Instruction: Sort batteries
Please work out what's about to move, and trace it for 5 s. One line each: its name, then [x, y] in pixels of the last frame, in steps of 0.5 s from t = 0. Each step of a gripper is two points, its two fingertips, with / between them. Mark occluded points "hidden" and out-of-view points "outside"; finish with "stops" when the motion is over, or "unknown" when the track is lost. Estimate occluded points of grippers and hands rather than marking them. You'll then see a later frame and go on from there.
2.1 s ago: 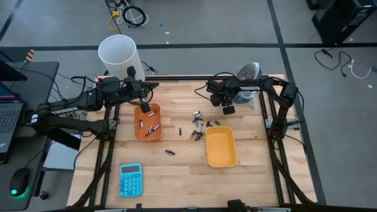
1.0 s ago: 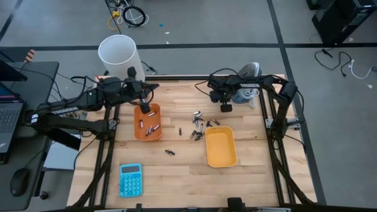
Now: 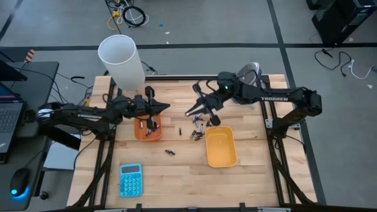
silver and purple battery: [187, 115] [183, 117] [179, 119] [177, 121] [177, 121] [176, 121] [176, 121] [177, 120] [175, 119] [157, 118] [141, 121]
robot's left gripper: [170, 105]/[170, 105] [173, 116]/[172, 119] [173, 112]/[172, 119] [178, 117]/[176, 123] [177, 116]/[175, 123] [177, 117]/[176, 120] [176, 119]/[176, 120] [175, 121]/[175, 122] [172, 115]/[172, 116] [155, 121]/[155, 122] [138, 122]/[139, 122]
robot's right gripper: [187, 115]/[187, 114] [179, 123]/[179, 123] [178, 120]/[178, 120] [178, 120]/[178, 120] [178, 120]/[178, 120] [178, 119]/[177, 119] [177, 119]/[177, 118] [178, 114]/[176, 108] [190, 105]/[190, 100] stops

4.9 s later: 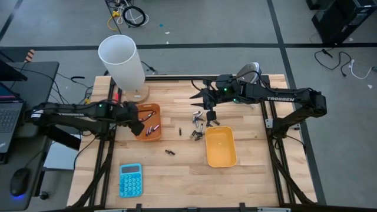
silver and purple battery: [141, 121] [142, 124] [142, 128] [143, 132] stops
robot's left gripper: [137, 121]/[138, 122] [139, 123]/[140, 124] [139, 123]/[142, 125] [156, 118]/[158, 121] [160, 115]/[161, 119] [160, 114]/[161, 118] [160, 114]/[161, 118] [160, 114]/[161, 118] [160, 114]/[161, 118] [163, 114]/[164, 118] [174, 114]/[174, 118]
robot's right gripper: [191, 104]/[191, 99] [191, 104]/[190, 99] [192, 106]/[192, 101] [196, 108]/[196, 103] [197, 113]/[197, 109] [198, 117]/[199, 113] [199, 118]/[200, 114] [199, 118]/[199, 113] [199, 119]/[199, 116] [199, 117]/[199, 116] [194, 114]/[194, 113]

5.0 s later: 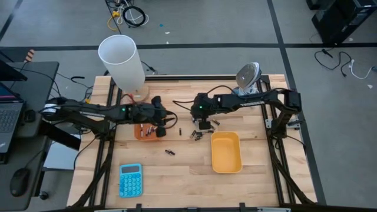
robot's left gripper: [174, 114]/[174, 118] [180, 112]/[182, 117] [182, 112]/[183, 118] [182, 114]/[183, 117] [182, 114]/[183, 116] [175, 122]/[175, 124] [146, 125]/[146, 127] [144, 124]/[144, 126] [144, 125]/[145, 127] [144, 123]/[146, 126] [147, 122]/[148, 126]
robot's right gripper: [194, 114]/[194, 113] [187, 116]/[187, 115] [184, 115]/[184, 114] [184, 115]/[184, 114] [184, 116]/[184, 113] [194, 113]/[193, 109] stops

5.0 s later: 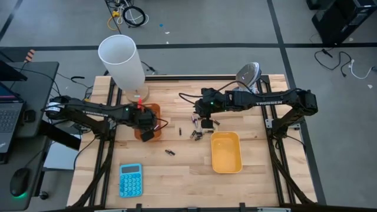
robot's left gripper: [147, 122]/[148, 126] [148, 120]/[150, 124] [152, 117]/[153, 121] [159, 114]/[160, 118] stops
robot's right gripper: [194, 112]/[194, 108] [193, 113]/[194, 109] [190, 119]/[191, 115] [195, 121]/[196, 118] [196, 121]/[197, 117] [195, 123]/[196, 119] [195, 123]/[197, 119] [195, 125]/[197, 121] stops

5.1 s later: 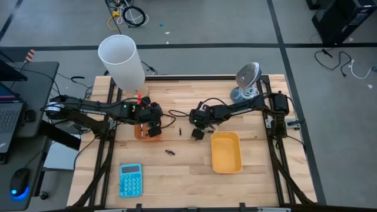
robot's left gripper: [158, 114]/[160, 118] [159, 114]/[161, 118] [166, 115]/[166, 120] [171, 117]/[172, 122] [172, 117]/[172, 122] [172, 118]/[172, 120] [167, 117]/[167, 119] [148, 122]/[148, 123] [148, 119]/[149, 120] [149, 117]/[150, 118] [149, 120]/[150, 122]
robot's right gripper: [196, 124]/[196, 123] [193, 122]/[193, 122] [180, 122]/[180, 122] [175, 120]/[175, 119] [174, 120]/[174, 119] [174, 120]/[174, 119] [178, 122]/[178, 118] [182, 120]/[182, 116] stops

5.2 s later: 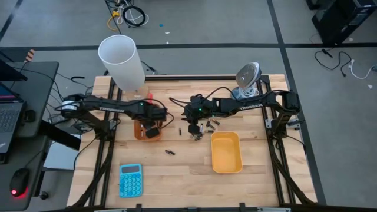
robot's left gripper: [149, 122]/[150, 123] [149, 123]/[150, 124] [149, 121]/[151, 124] [150, 120]/[152, 123] [153, 119]/[154, 122] [155, 117]/[156, 120] [165, 113]/[166, 117] stops
robot's right gripper: [182, 119]/[182, 116] [182, 119]/[182, 116] [182, 119]/[182, 116] [182, 119]/[182, 116] [182, 119]/[182, 116] [184, 116]/[184, 113] [194, 111]/[195, 108] [196, 113]/[196, 109] [197, 113]/[197, 109] stops

